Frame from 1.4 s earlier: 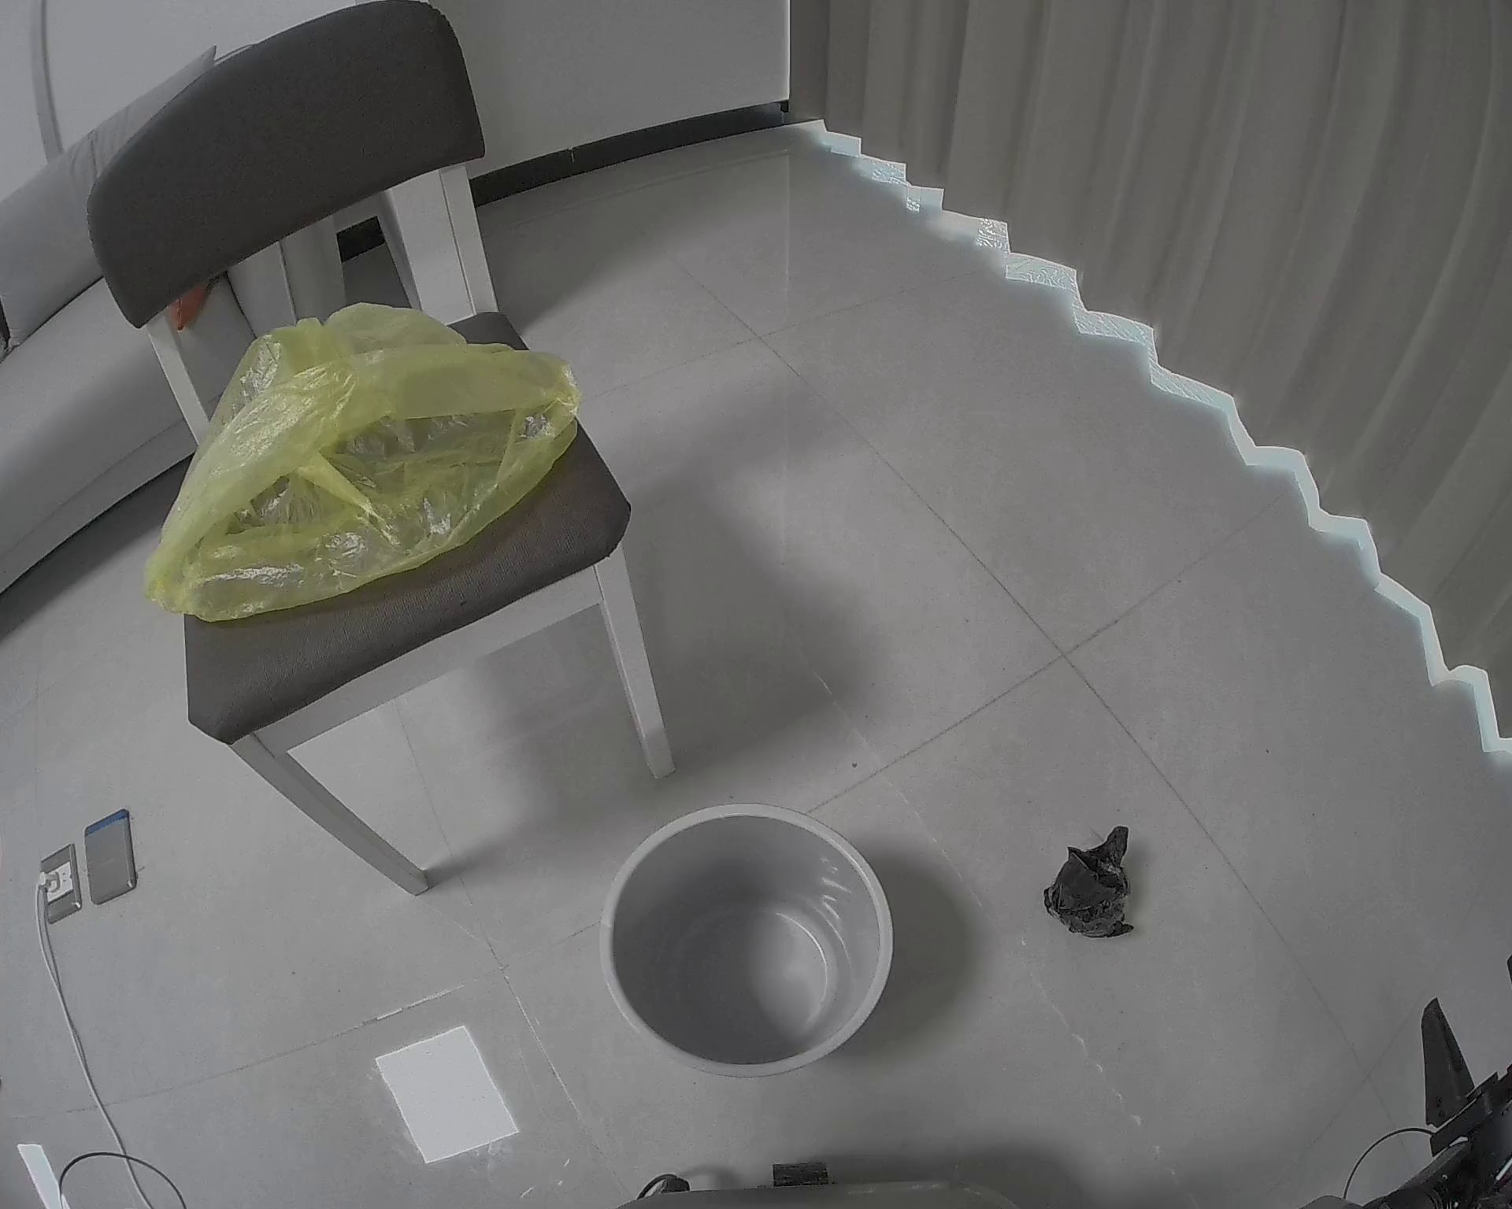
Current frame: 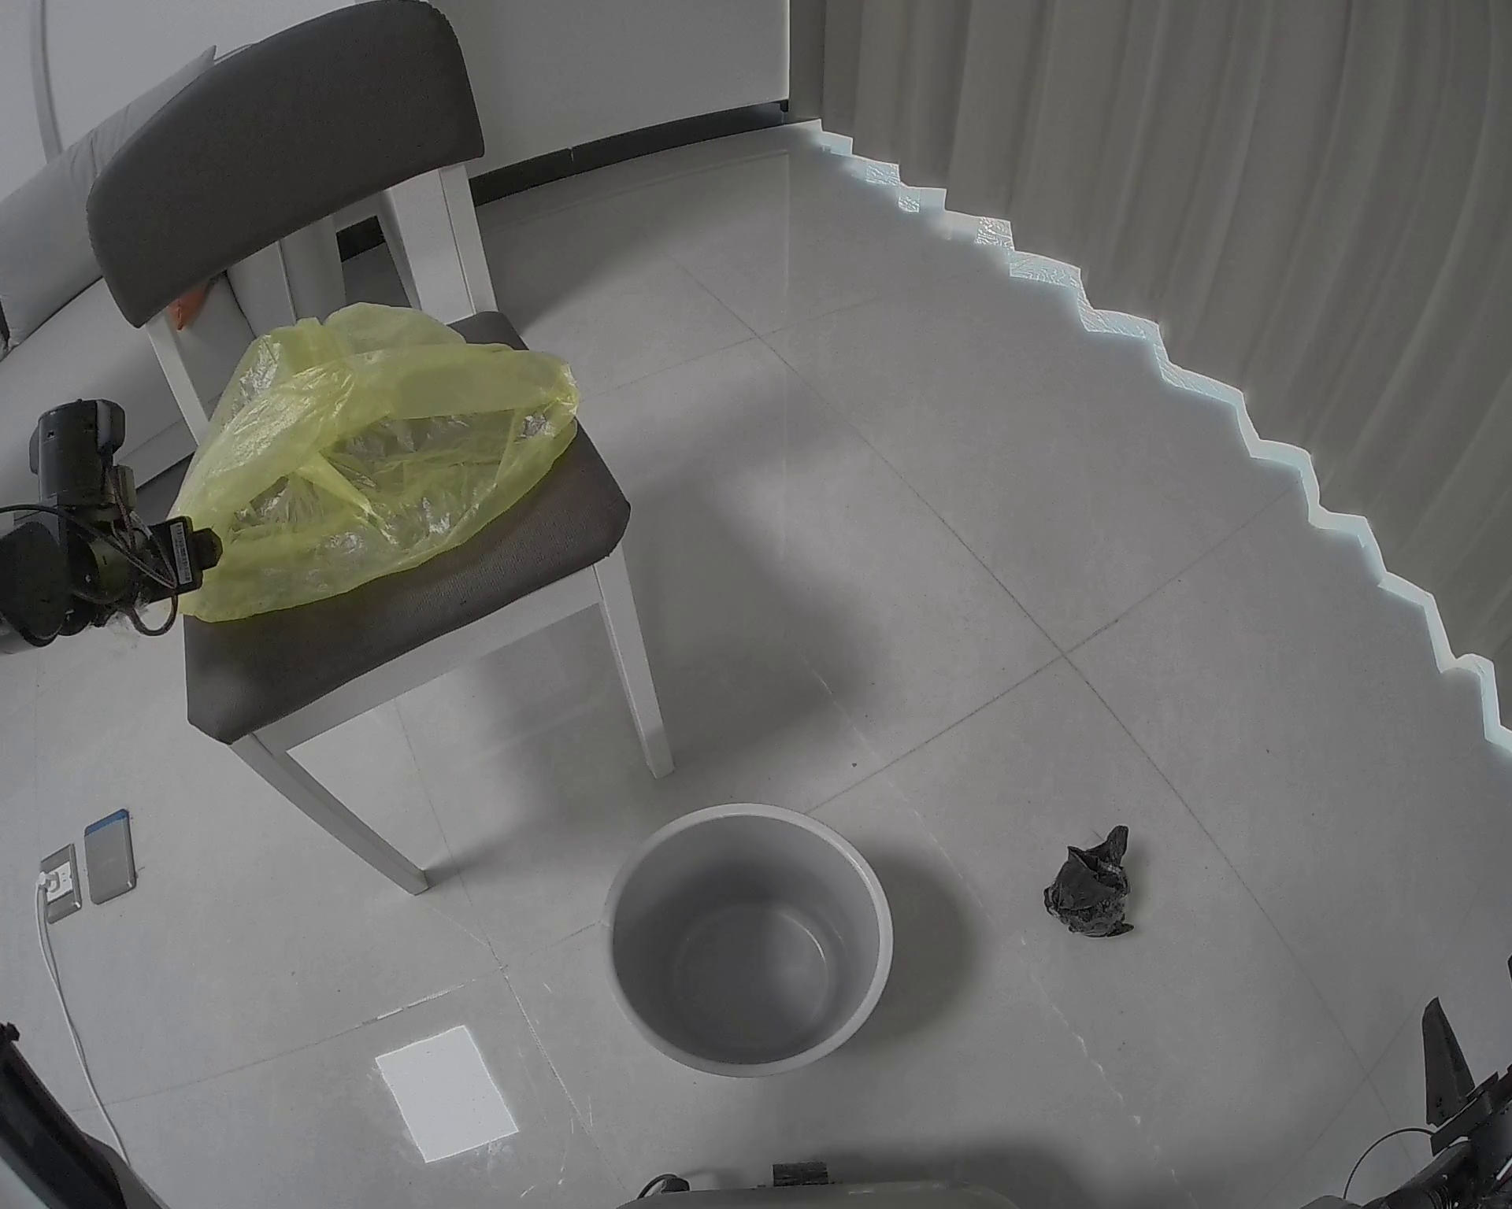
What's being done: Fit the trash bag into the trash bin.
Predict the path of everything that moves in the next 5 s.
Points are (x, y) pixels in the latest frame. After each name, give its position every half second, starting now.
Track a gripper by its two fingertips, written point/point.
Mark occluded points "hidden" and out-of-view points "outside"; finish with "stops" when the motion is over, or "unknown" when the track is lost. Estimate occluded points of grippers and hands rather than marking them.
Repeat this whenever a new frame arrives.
yellow trash bag: (366, 463) (379, 444) (391, 426) (418, 390) (495, 412) (679, 476) (730, 462) (721, 446) (725, 471) (750, 473) (761, 526)
robot's left gripper: (127, 584)/(218, 559) (139, 573)/(216, 551) (180, 541)/(185, 539) (273, 411)/(278, 411) (426, 315)/(433, 319) (532, 434)/(538, 448) (530, 386)/(536, 396) (540, 398)/(546, 409) (564, 377)/(571, 388) (587, 348)/(594, 358) (586, 330)/(594, 338)
robot's right gripper: (1438, 1000)/outside (1438, 1000)/outside (1473, 968)/outside outside (1315, 464)/(1396, 474) (1056, 378)/(1157, 399) (1126, 436)/(1214, 454) (1157, 466)/(1236, 477) (1015, 503)/(1106, 503) (971, 586)/(1049, 578) (1006, 614)/(1010, 613)

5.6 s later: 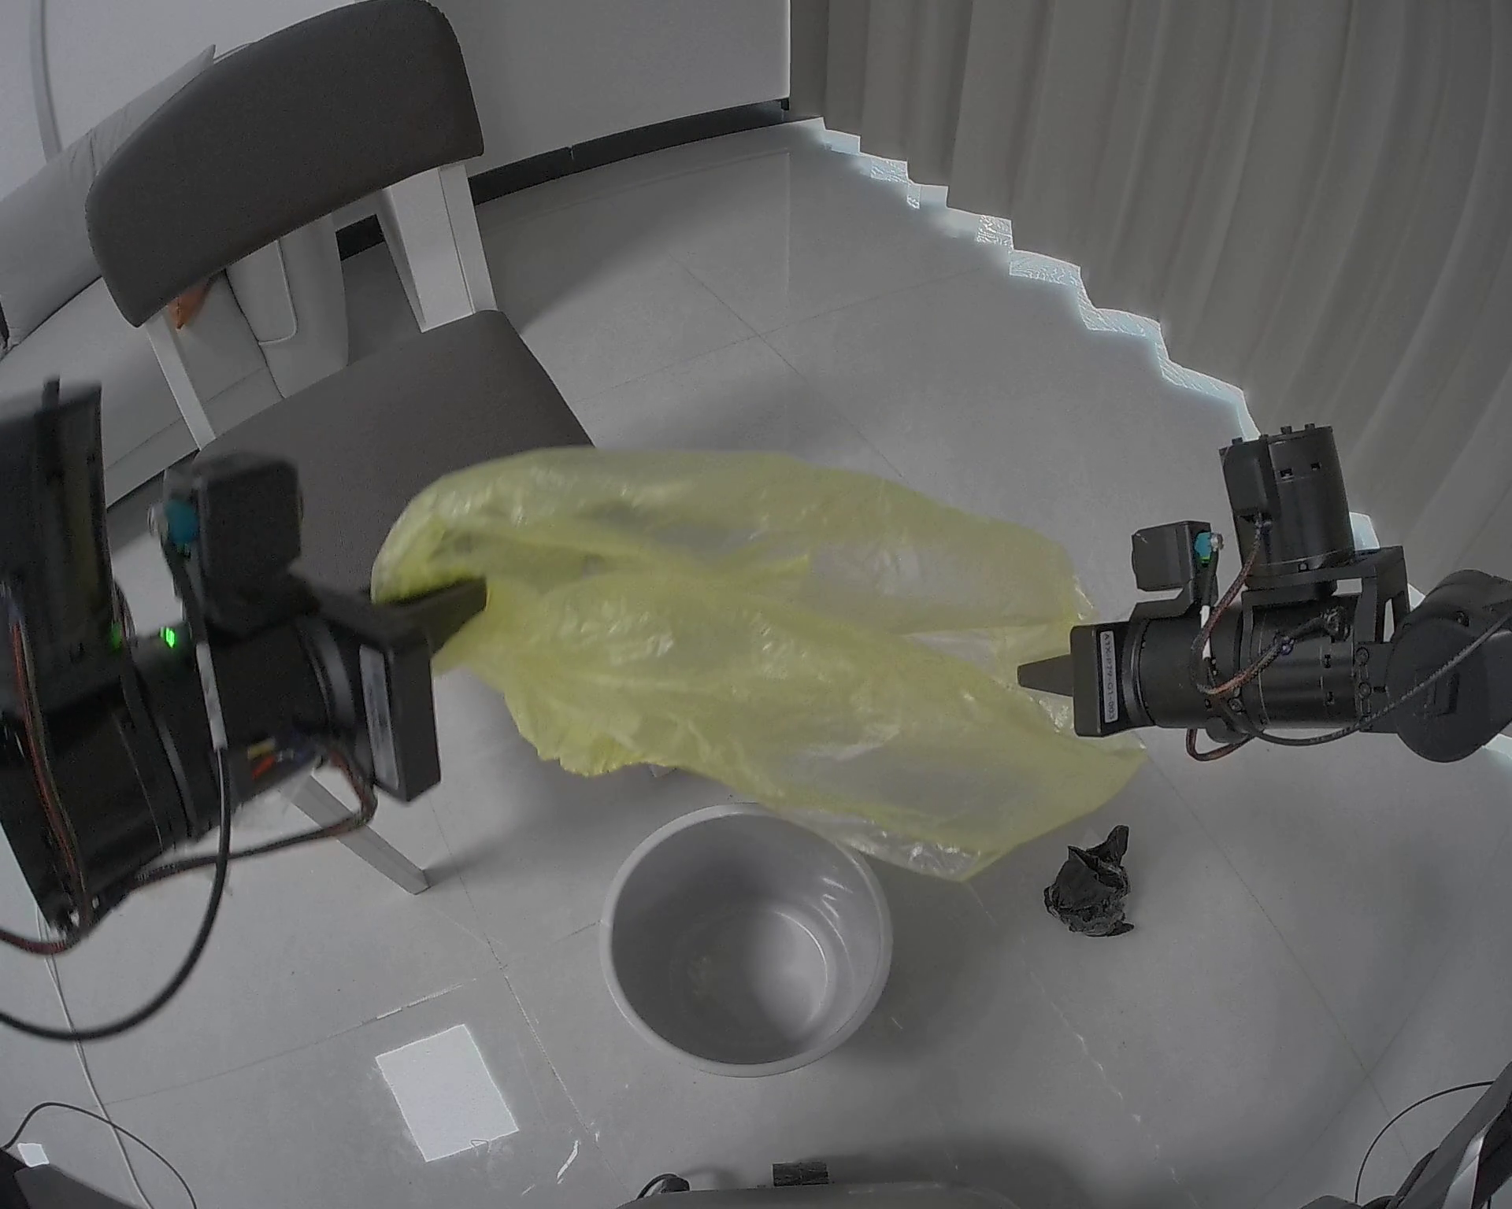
yellow trash bag: (751, 647) (761, 727) (770, 806) (780, 885) (772, 989) (770, 969) (767, 948) stops
robot's left gripper: (477, 605)/(486, 608) (494, 858)/(502, 859) (565, 922)/(572, 923) (588, 941)/(594, 942) (573, 1057)/(579, 1058) (569, 1069)/(575, 1070) (574, 986)/(579, 987) (588, 997)/(593, 998) (572, 1021)/(578, 1022) (482, 1009)/(596, 1022) (531, 838)/(652, 887)
robot's right gripper: (1024, 678)/(1029, 678) (1032, 813)/(1037, 811) (991, 850)/(997, 849) (966, 856)/(970, 855) (962, 946)/(966, 944) (950, 901)/(955, 900) (966, 864)/(970, 864) (938, 894)/(1031, 866) (869, 839)/(967, 798) (861, 840)/(959, 795) (951, 787)/(1053, 752)

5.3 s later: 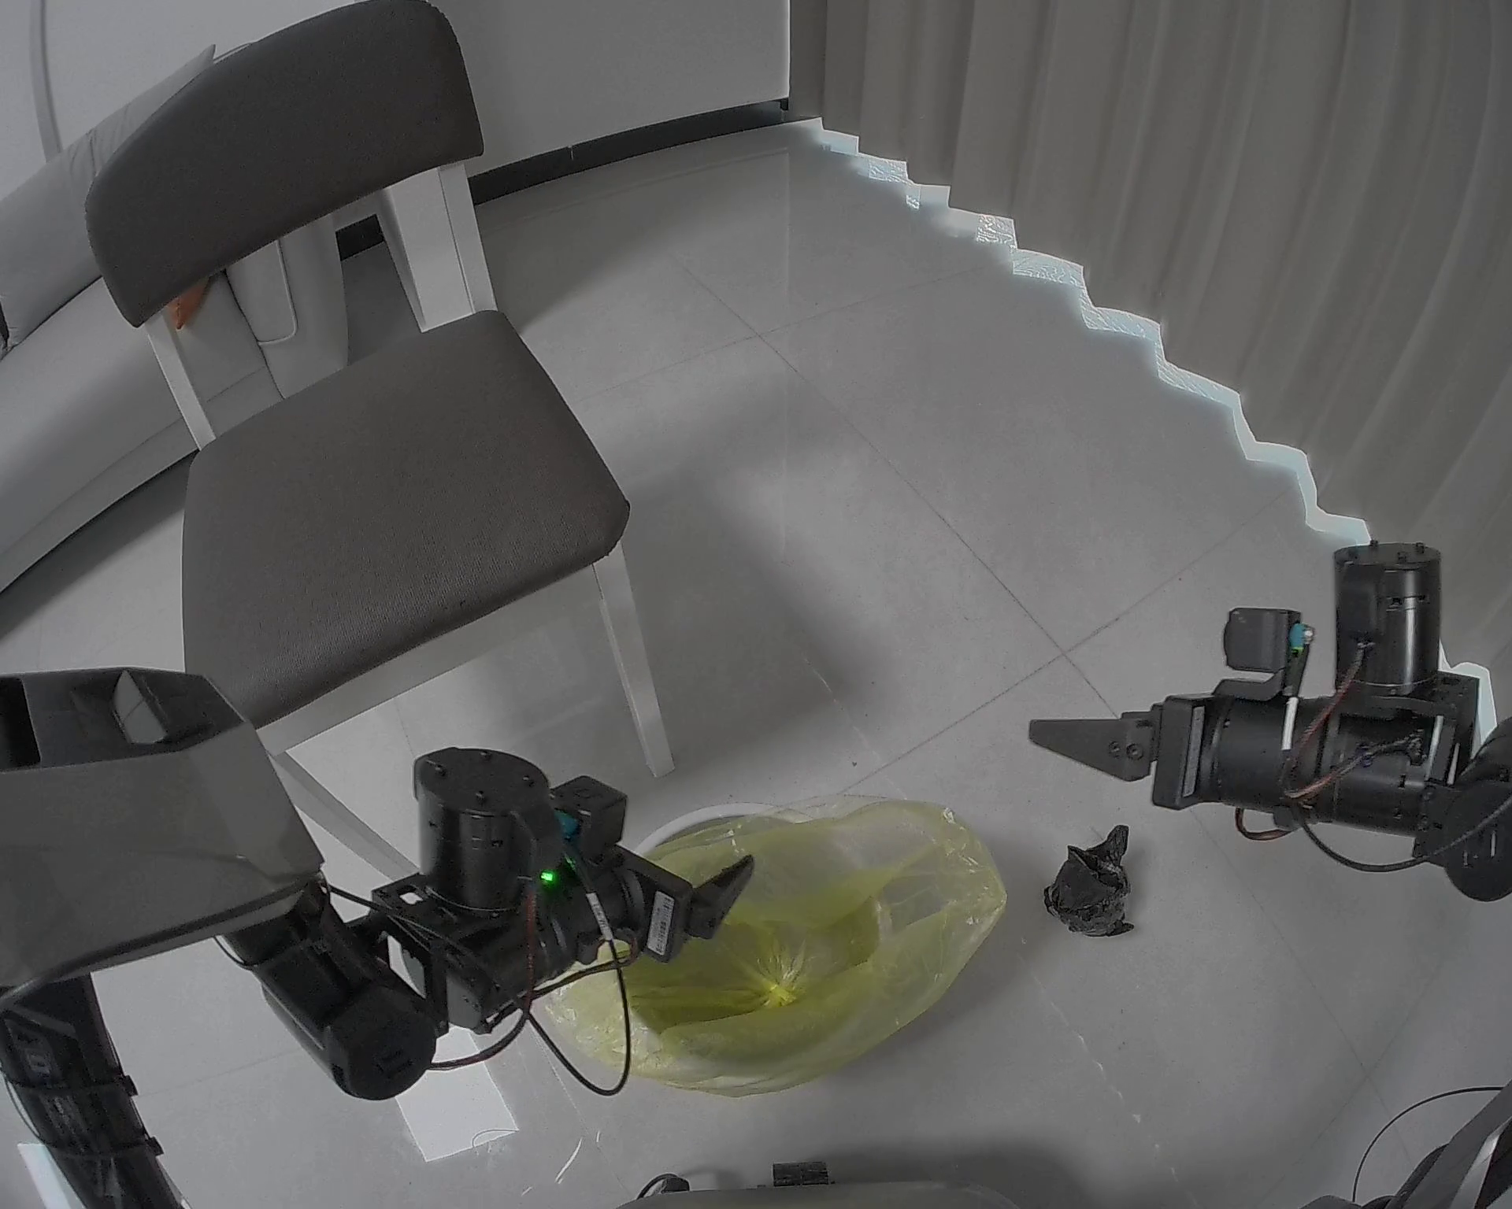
yellow trash bag: (775, 944) (775, 944) (775, 939) (765, 917) (757, 910) (754, 911) stops
robot's left gripper: (626, 811)/(745, 873) (677, 846)/(786, 909) (687, 847)/(745, 881) (686, 793)/(692, 796) (677, 784)/(682, 786) (675, 795)/(680, 797) (656, 788)/(683, 795) (582, 797)/(686, 820) (489, 890)/(595, 927) (464, 908)/(568, 947) (491, 915)/(588, 956)
robot's right gripper: (1038, 729)/(1125, 724) (1100, 675)/(1179, 683) (1110, 661)/(1189, 671) (1104, 672)/(1180, 677) (1088, 694)/(1166, 698) (1073, 717)/(1152, 719) (1058, 743)/(1137, 745) (999, 797)/(1080, 789) (945, 827)/(1025, 803) (903, 849)/(982, 820) (900, 860)/(978, 831)

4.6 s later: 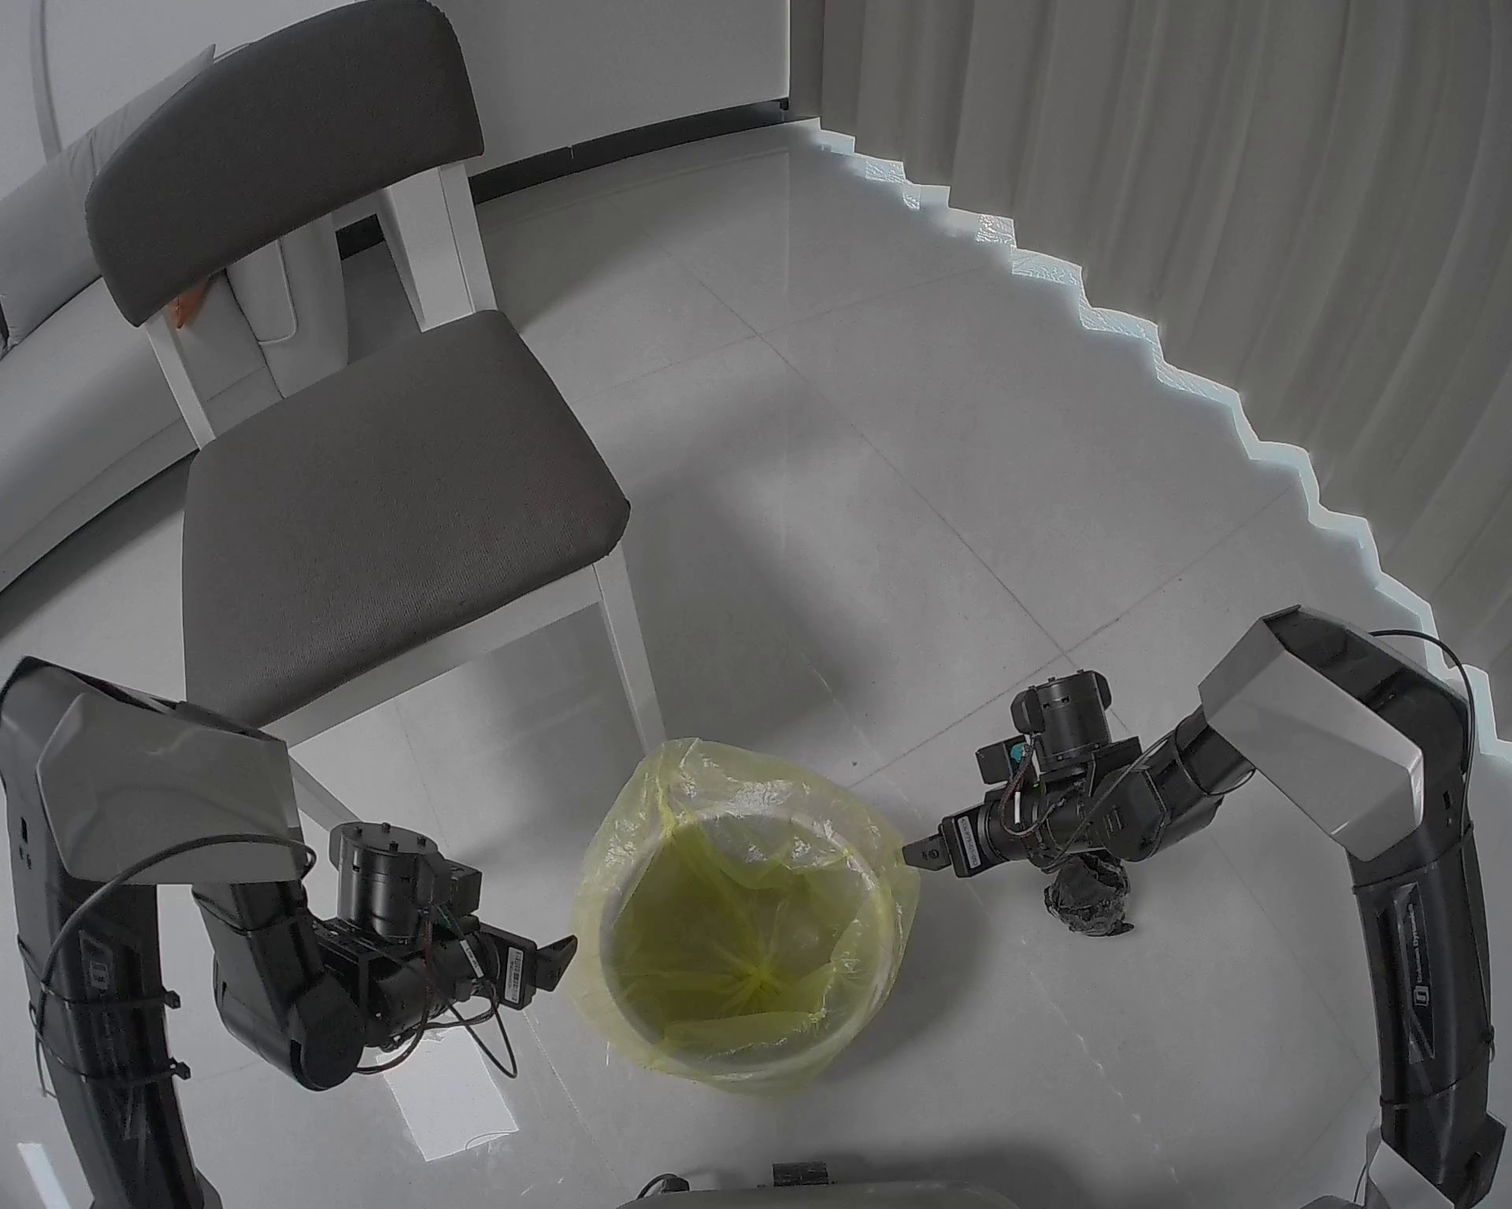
robot's left gripper: (469, 912)/(573, 951) (490, 910)/(587, 950) (501, 909)/(595, 947) (483, 897)/(580, 930) (455, 892)/(555, 925) (443, 905)/(544, 939) (440, 907)/(542, 941) (444, 907)/(547, 944) (440, 909)/(543, 946) (437, 926)/(541, 963) (442, 933)/(546, 968)
robot's right gripper: (900, 854)/(980, 824) (900, 860)/(977, 830) (887, 855)/(965, 828) (955, 842)/(1032, 819) (1063, 829)/(1134, 800) (1060, 864)/(1131, 827) (1051, 878)/(1121, 840) (1063, 887)/(1125, 854) (1106, 867)/(1109, 866) (1116, 859)/(1119, 857) (1077, 861)/(1148, 824)

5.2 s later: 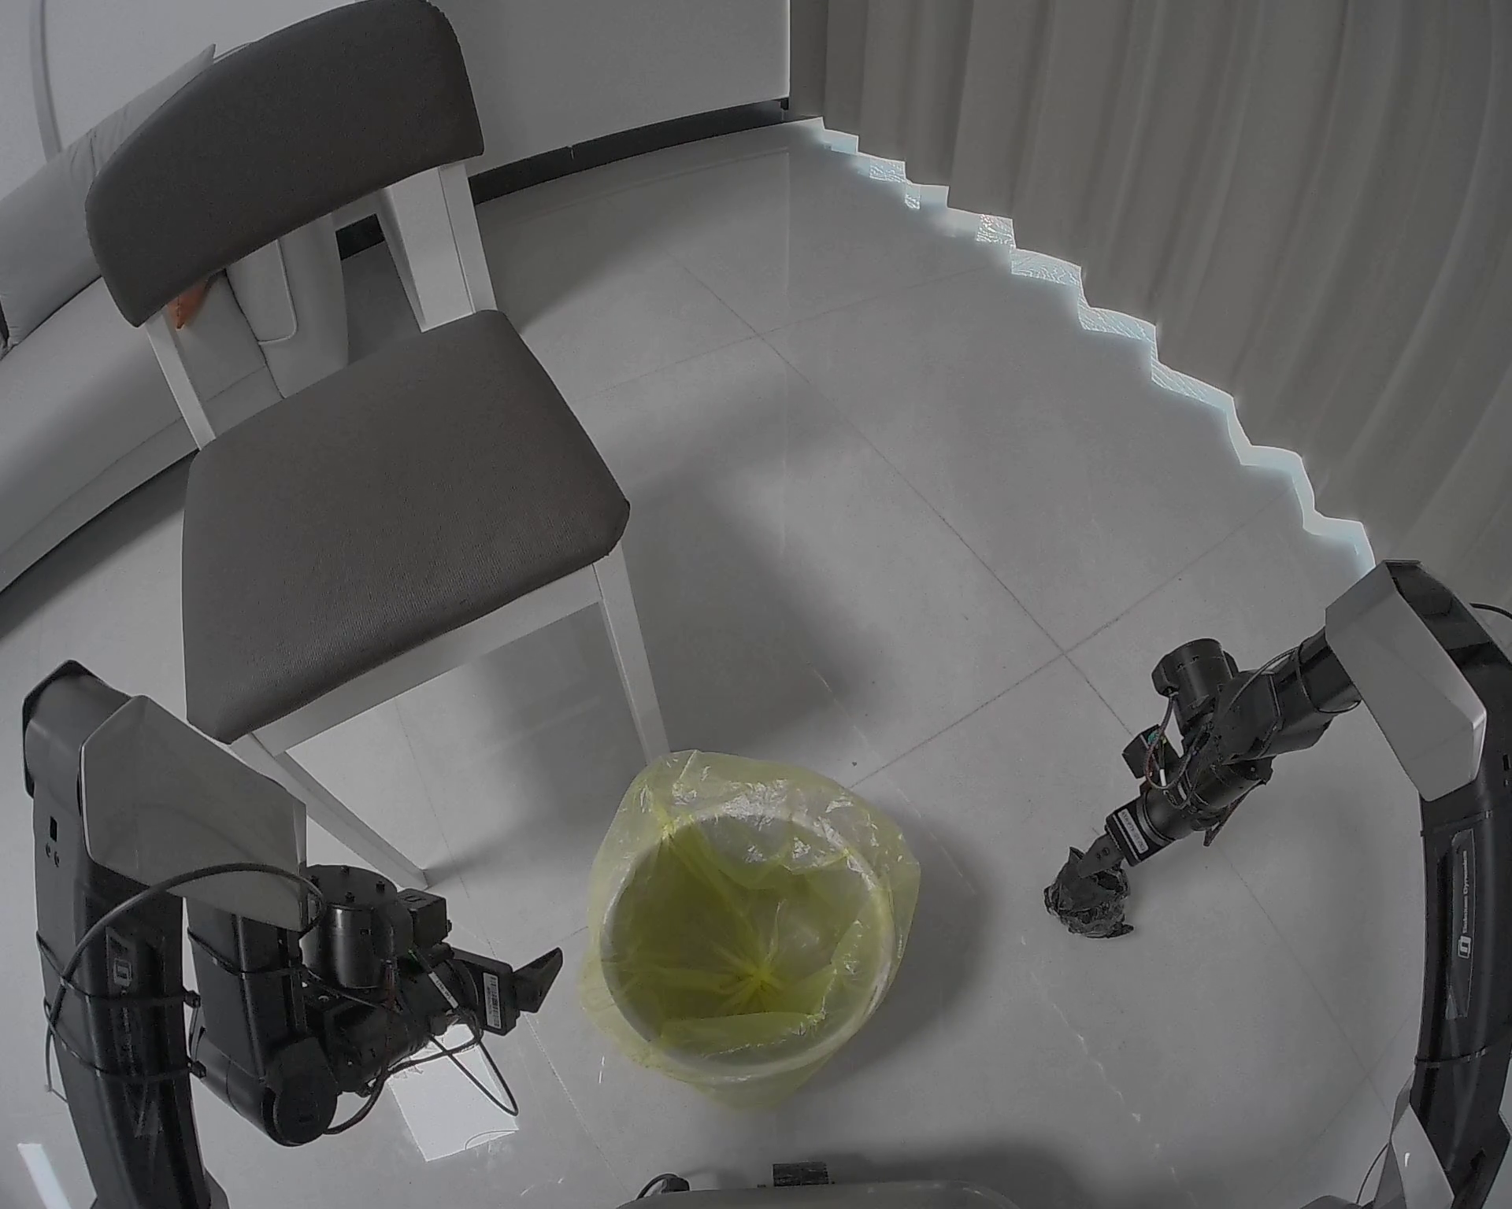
yellow trash bag: (749, 926) (747, 881) (747, 882) stops
crumpled black plastic wrapper: (1089, 888) (1084, 850) (1084, 854) (1083, 864) (1088, 866) (1063, 842) (911, 827) (788, 825) (780, 880) (772, 934) (763, 926)
robot's left gripper: (453, 934)/(558, 966) (453, 901)/(560, 930) (442, 887)/(549, 914) (441, 898)/(547, 924) (443, 901)/(550, 927) (440, 897)/(548, 923) (412, 881)/(528, 902) (370, 844)/(491, 860) stops
robot's right gripper: (1085, 872)/(1155, 833) (1079, 871)/(1149, 831) (1045, 833)/(1113, 794) (1053, 848)/(1121, 808) (1093, 846)/(1097, 844) (1119, 777)/(1122, 775) (998, 689)/(1002, 685) (799, 810)/(804, 803) (714, 869)/(719, 863) (757, 904)/(761, 899) (781, 906)/(785, 900)

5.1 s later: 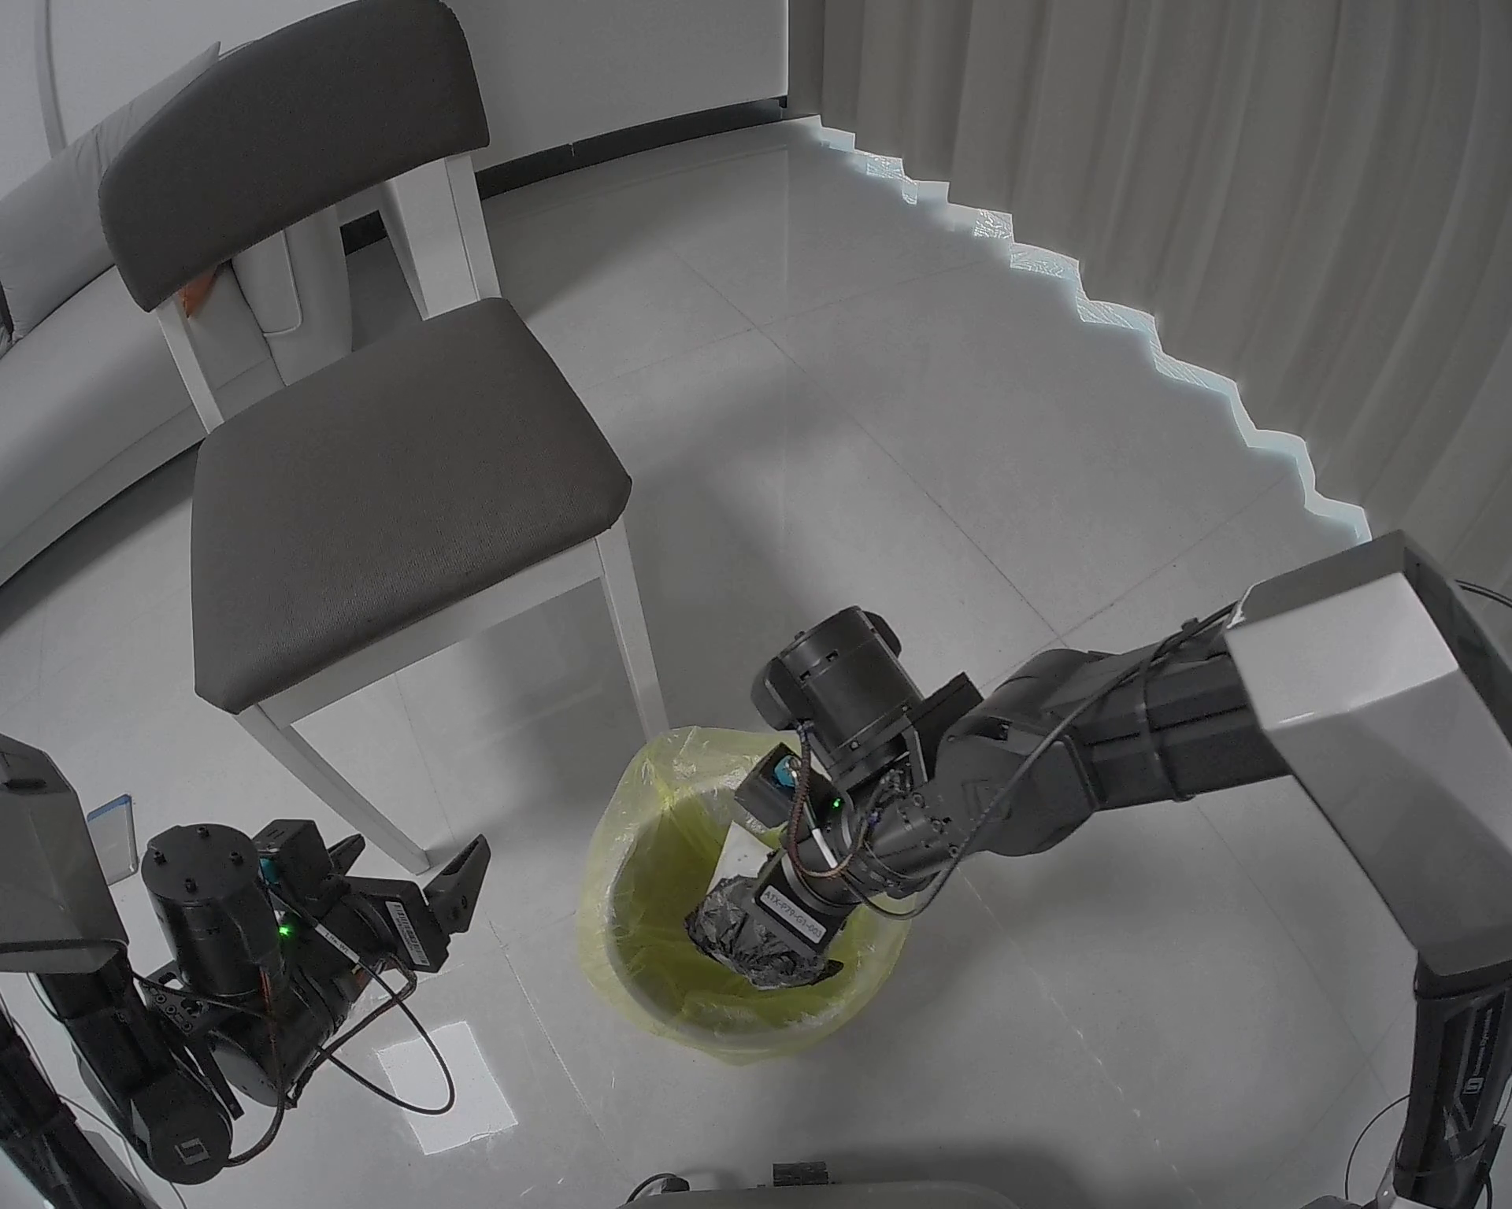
robot's left gripper: (367, 849)/(486, 856) (373, 850)/(492, 855) (381, 853)/(500, 857) (380, 850)/(499, 854) (379, 847)/(498, 853) (327, 752)/(457, 776) (189, 790)/(311, 825) (40, 817)/(130, 843) (17, 921)/(101, 959) (50, 1000)/(143, 1035) (37, 998)/(132, 1026)
robot's right gripper: (769, 893)/(773, 887) (742, 903)/(746, 899) (761, 950)/(777, 931) (726, 931)/(800, 852) (796, 824)/(894, 730) (1173, 562)/(1281, 501) (1475, 606)/outside outside outside outside (1501, 940)/outside

